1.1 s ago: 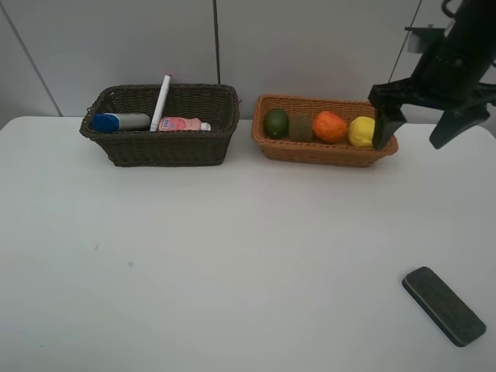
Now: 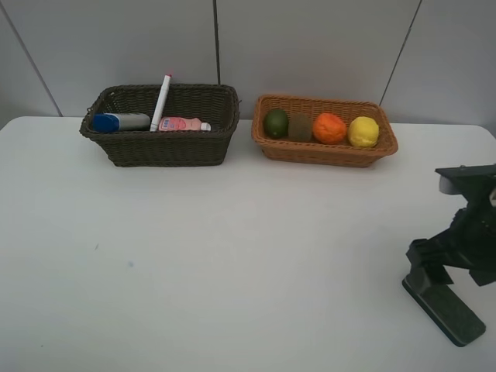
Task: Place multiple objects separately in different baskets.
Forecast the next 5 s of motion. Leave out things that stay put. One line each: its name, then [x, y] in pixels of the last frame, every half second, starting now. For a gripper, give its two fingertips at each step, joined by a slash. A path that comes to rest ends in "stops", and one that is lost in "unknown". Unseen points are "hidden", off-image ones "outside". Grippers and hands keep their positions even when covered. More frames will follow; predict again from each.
black and blue board eraser: [444, 306] [444, 306] [449, 305] [442, 312] [423, 251] [399, 133] [275, 90] [194, 93] [158, 126] stops
black robot gripper: [419, 292]/[481, 284] [411, 310]/[472, 297] [411, 322]/[470, 304] [417, 331]/[462, 315] [408, 262]/[443, 252] [384, 143]/[419, 135] [261, 98]/[290, 91] [187, 92]/[216, 91] [199, 83]/[230, 74] [313, 54]/[358, 53] [416, 92]/[467, 98]

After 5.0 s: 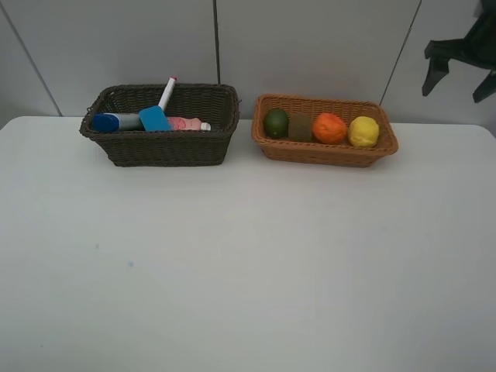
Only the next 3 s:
black robot gripper: [425, 95]/[476, 102] [454, 141]/[494, 146] outside outside outside outside outside

